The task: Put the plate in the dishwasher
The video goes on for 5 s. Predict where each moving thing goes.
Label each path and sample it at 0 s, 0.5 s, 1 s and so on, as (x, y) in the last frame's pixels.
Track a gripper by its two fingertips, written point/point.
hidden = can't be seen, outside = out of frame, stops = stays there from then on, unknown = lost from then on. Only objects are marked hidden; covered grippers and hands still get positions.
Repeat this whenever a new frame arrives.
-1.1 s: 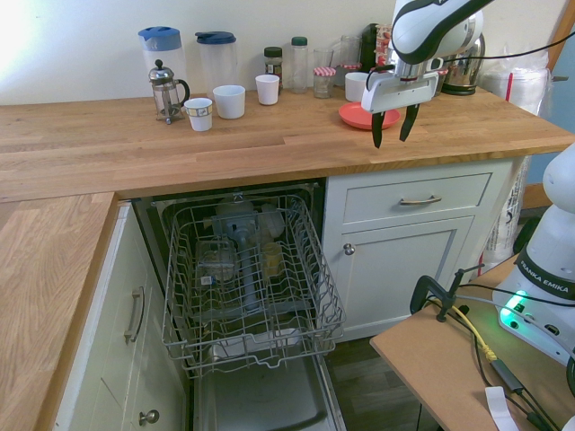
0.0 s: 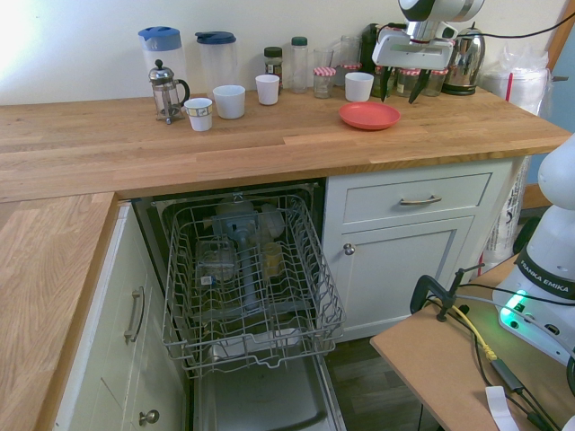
red plate: (369, 116) (369, 116) (369, 116) (369, 116) (368, 116) (362, 115) (357, 105) (352, 78) (319, 77) (277, 129) (269, 153)
robot gripper: (383, 101)/(411, 103) (384, 103)/(410, 109) (382, 109)/(406, 118) (378, 113)/(401, 121) (377, 114)/(396, 121) (380, 115)/(390, 119) (384, 106)/(386, 107) (381, 71)/(384, 72) (345, 56)/(348, 56) (291, 90)/(293, 87) (269, 112)/(271, 109)

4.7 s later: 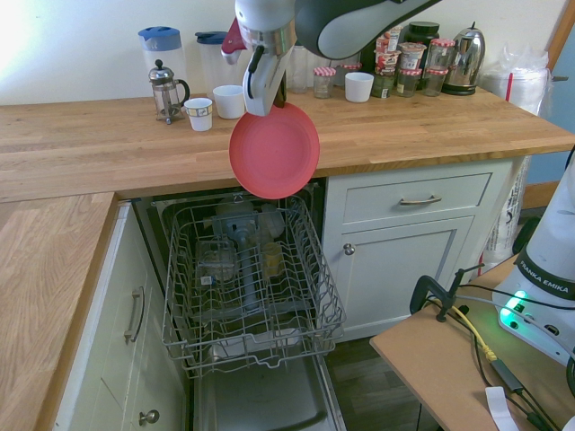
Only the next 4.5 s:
red plate: (274, 150) (264, 158) (238, 190) (225, 232) (221, 253) (219, 273) (218, 282) (218, 286) (220, 290) (222, 291)
robot gripper: (279, 108)/(282, 105) (259, 119)/(261, 115) (224, 160)/(226, 156) (207, 201)/(209, 197) (212, 222)/(216, 216) (208, 244)/(212, 238) (206, 255)/(209, 249) (204, 260)/(207, 255) (201, 268)/(199, 259) (172, 272)/(166, 257)

